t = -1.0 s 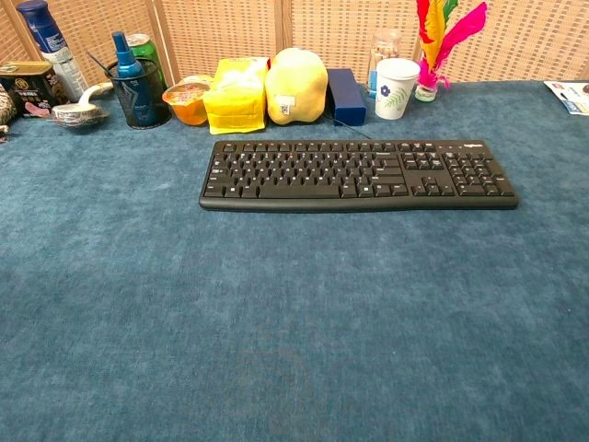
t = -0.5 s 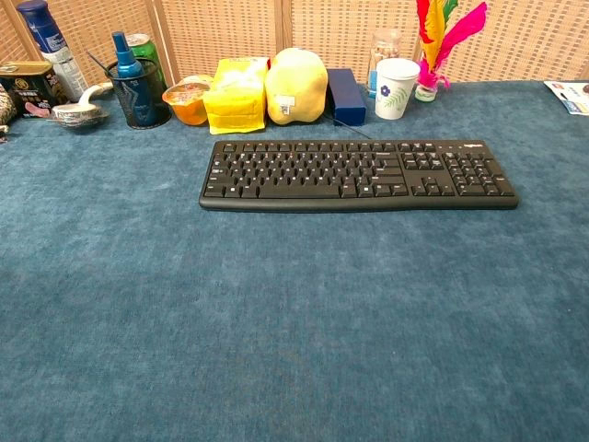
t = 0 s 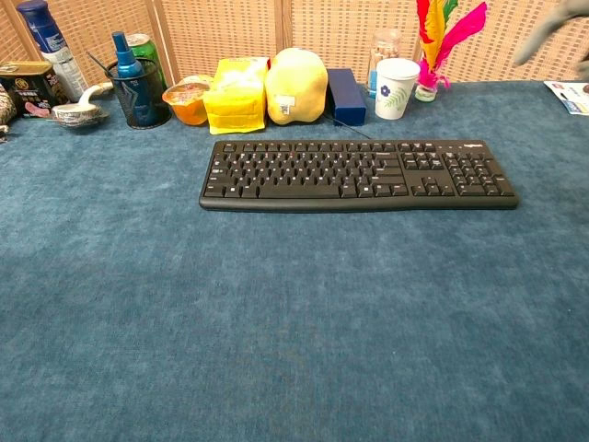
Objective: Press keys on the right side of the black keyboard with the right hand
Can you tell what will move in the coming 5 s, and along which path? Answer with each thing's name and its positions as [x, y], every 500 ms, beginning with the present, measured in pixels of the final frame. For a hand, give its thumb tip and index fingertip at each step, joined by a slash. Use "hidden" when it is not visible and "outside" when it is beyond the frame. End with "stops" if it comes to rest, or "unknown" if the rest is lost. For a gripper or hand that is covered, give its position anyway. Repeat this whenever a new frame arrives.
white and black robot hand: [578, 70]/[516, 63] [485, 99]/[438, 104] [461, 124]/[424, 132] [461, 144]/[430, 151] [458, 152]/[429, 158] [456, 155]/[426, 162] [456, 157]/[427, 164] [455, 148]/[426, 155] [484, 113]/[442, 117] [526, 83]/[467, 86] outside

